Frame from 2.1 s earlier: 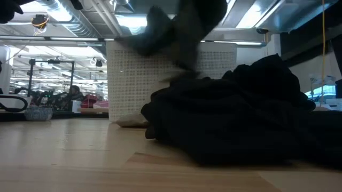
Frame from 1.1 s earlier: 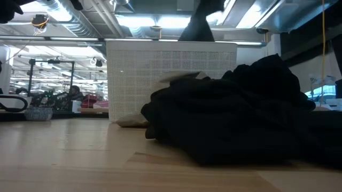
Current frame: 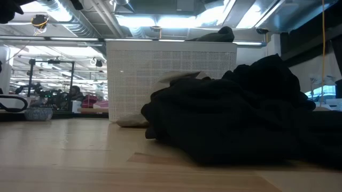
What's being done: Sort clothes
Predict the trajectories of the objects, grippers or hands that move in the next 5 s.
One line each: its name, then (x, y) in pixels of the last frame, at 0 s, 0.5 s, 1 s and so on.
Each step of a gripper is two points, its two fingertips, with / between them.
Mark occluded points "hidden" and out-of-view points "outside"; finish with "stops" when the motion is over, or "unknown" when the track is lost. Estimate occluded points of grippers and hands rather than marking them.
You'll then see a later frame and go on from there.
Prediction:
small black garment: (267, 84) (267, 86) (259, 95) (215, 49) (170, 13) (154, 7) (156, 27) (158, 44) stops
right gripper: outside (248, 74)/(275, 73) (255, 97)/(262, 97) (234, 15)/(239, 16) outside outside outside (178, 16)/(188, 9) outside (227, 27)/(256, 11) (227, 84)/(253, 87)

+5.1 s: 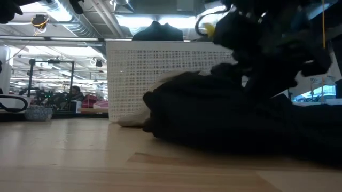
large black garment: (238, 118) (243, 115) (235, 104) (215, 72) (194, 40) hidden hidden hidden hidden hidden hidden
right gripper: (227, 99)/(252, 107) (235, 111)/(242, 112) (226, 61)/(232, 62) (208, 40)/(214, 41) (191, 18)/(196, 19) (186, 43)/(192, 44) (184, 49)/(190, 49) outside (259, 44)/(278, 38) (251, 68)/(260, 70) (243, 99)/(247, 105)

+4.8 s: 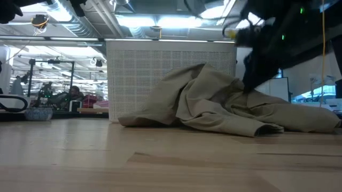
khaki trousers: (222, 105) (215, 108) (207, 108) (196, 69) (206, 12) (198, 14) (172, 38) (169, 46) (171, 44) stops
right gripper: (245, 85)/(247, 94) (242, 121)/(247, 122) (242, 117)/(246, 119) (242, 90)/(246, 91) outside outside (189, 46)/(193, 47) (188, 59)/(194, 60) (188, 50)/(196, 52) (223, 50)/(227, 51) (228, 64)/(231, 65)

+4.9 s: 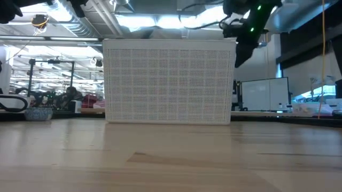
left gripper: outside outside outside outside outside (113, 2)/(113, 4) (99, 15)/(99, 18) (91, 22)/(91, 25) (87, 31)/(87, 34) (87, 39)/(87, 41) (88, 41)/(88, 43)
right gripper: (234, 67)/(236, 68) (206, 52)/(209, 53) (198, 15)/(201, 17) (222, 20)/(224, 22) (246, 24)/(247, 26) (270, 29)/(270, 31) (266, 35)/(266, 38) (264, 43)/(265, 46) (263, 48)/(264, 51) (263, 49)/(263, 52) (263, 51)/(263, 54)

